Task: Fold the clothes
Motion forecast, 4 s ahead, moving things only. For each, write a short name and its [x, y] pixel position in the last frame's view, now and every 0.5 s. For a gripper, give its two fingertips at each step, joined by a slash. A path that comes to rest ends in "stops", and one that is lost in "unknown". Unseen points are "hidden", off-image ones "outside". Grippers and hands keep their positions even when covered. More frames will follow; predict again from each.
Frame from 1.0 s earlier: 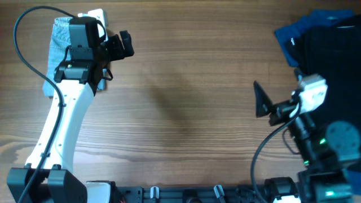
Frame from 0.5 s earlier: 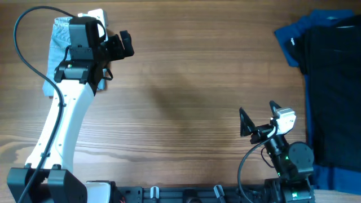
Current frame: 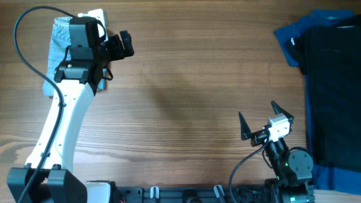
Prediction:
robot's left gripper: [101, 42]/[130, 37] [101, 42]/[130, 37] [87, 59]/[120, 55] [88, 101]/[118, 100] [94, 108]/[122, 106] [88, 110]/[115, 106] stops

